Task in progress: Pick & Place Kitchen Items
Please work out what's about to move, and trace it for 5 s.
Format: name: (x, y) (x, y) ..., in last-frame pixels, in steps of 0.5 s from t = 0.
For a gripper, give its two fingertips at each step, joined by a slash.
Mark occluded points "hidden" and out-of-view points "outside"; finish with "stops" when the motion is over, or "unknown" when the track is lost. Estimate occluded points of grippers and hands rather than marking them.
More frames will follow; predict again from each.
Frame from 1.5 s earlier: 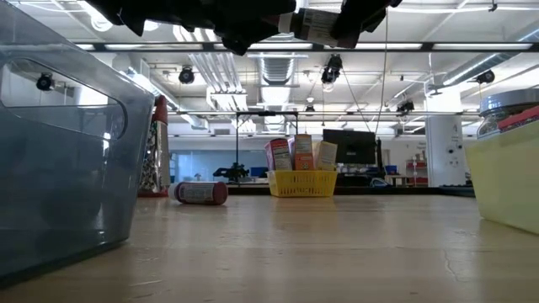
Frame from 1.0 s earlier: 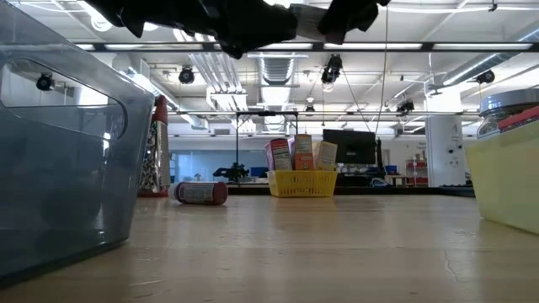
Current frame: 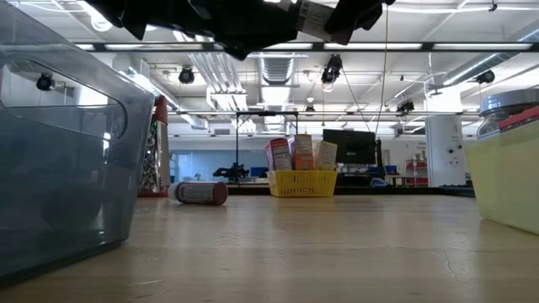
dark sauce bottle with white label: (312, 19) (311, 22) (309, 24) (308, 25) (307, 24) (306, 24) (302, 29) (295, 39) (228, 27) (162, 15) (103, 3)
robot's left gripper: (297, 30)/(295, 17) (292, 13)/outside (288, 29)/(287, 17) (290, 21)/(288, 8) (291, 18)/(289, 6) (290, 18)/(290, 11) (290, 18)/(289, 12) (277, 28)/(276, 22) (210, 19)/(202, 8) outside outside
robot's right gripper: (327, 37)/(325, 43) (331, 43)/(329, 49) (328, 39)/(326, 45) (323, 34)/(321, 41) (321, 35)/(319, 41) (322, 36)/(321, 43) (322, 35)/(320, 43) (393, 60)/(384, 69) (454, 15)/(440, 34) (500, 20)/(482, 39) (511, 18)/(493, 36)

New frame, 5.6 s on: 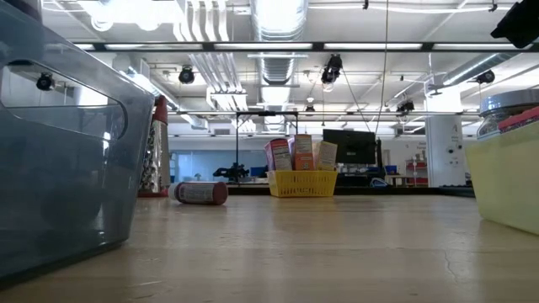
robot's left gripper: outside outside outside outside outside outside outside outside outside outside (215, 55)/(212, 51)

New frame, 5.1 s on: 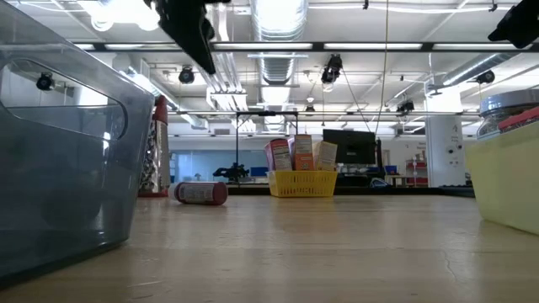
red sauce bottle with white cap: (198, 193) (198, 193) (198, 193) (197, 193) (201, 193) (209, 194) (220, 194) (228, 194) (239, 192) (249, 170) (268, 126)
robot's left gripper: (214, 71)/(211, 67) (193, 127)/(190, 126) (199, 151)/(192, 151) (179, 191)/(170, 192) (181, 200)/(171, 201) (194, 199)/(182, 201) (205, 197)/(194, 200) (209, 198)/(198, 199) (205, 198)/(202, 199) (203, 182)/(201, 181) (221, 137)/(219, 135)
robot's right gripper: (515, 15)/(492, 39) (517, 13)/(490, 41) (520, 10)/(488, 43) (518, 12)/(489, 41) (516, 15)/(491, 40) (513, 17)/(493, 38) (512, 18)/(493, 37) (515, 16)/(492, 39) (518, 13)/(490, 41) (518, 8)/(487, 42) outside/(461, 9)

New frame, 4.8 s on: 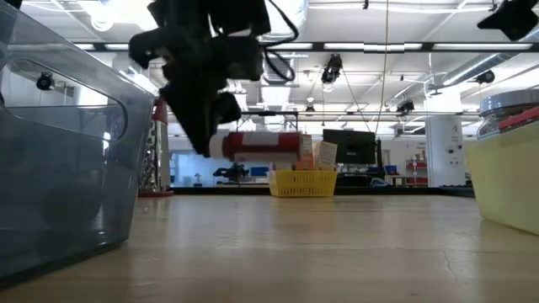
red sauce bottle with white cap: (253, 146) (290, 94) (315, 56) (328, 37) (333, 31) (332, 31) (333, 31) (334, 31) (334, 34) (336, 35) (335, 24)
robot's left gripper: (205, 155)/(203, 153) (245, 107)/(244, 104) (262, 73)/(262, 70) (285, 55)/(286, 51) (290, 49)/(290, 46) (289, 50)/(289, 46) (292, 49)/(292, 45) (292, 48)/(292, 45) (294, 53)/(294, 37) (242, 56)/(242, 46) (258, 10)/outside
robot's right gripper: outside/(480, 27) outside/(439, 19) outside/(397, 27) (391, 6)/(372, 39) (361, 6)/(346, 41) (352, 14)/(343, 38) (353, 21)/(346, 40) (352, 23)/(346, 38) (352, 25)/(346, 39) (357, 35)/(351, 47) (349, 6)/(343, 21)

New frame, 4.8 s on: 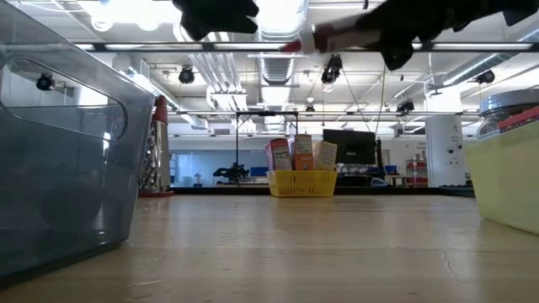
red sauce bottle with white cap: (339, 36) (328, 5) (330, 3) (332, 0) (332, 0) (332, 0) (332, 0) (332, 0) hidden hidden (330, 0)
robot's left gripper: (257, 32)/(259, 18) (248, 12)/outside (284, 2)/outside outside (287, 10)/(293, 3) outside outside outside outside outside outside
robot's right gripper: (356, 29)/(350, 43) outside/(341, 12) outside/(340, 7) outside/(340, 4) outside/(340, 3) outside outside outside outside outside outside

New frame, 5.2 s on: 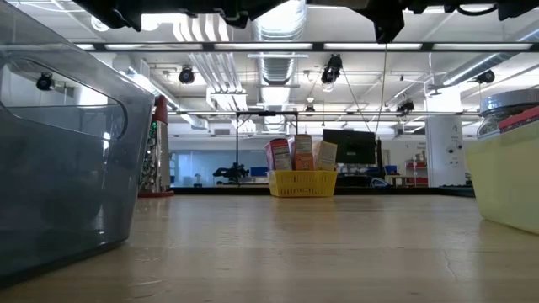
red sauce bottle with white cap: (330, 0) (284, 47) (214, 27) (170, 12) (136, 9) (105, 20) (76, 23) (51, 33) (38, 52) (17, 90) (8, 94)
robot's left gripper: outside (270, 33)/(268, 26) (194, 8)/outside outside outside outside outside outside (71, 17)/outside (45, 52)/(11, 32) (14, 59)/outside
robot's right gripper: outside outside/(396, 19) outside/(418, 6) (453, 38)/(445, 48) stops

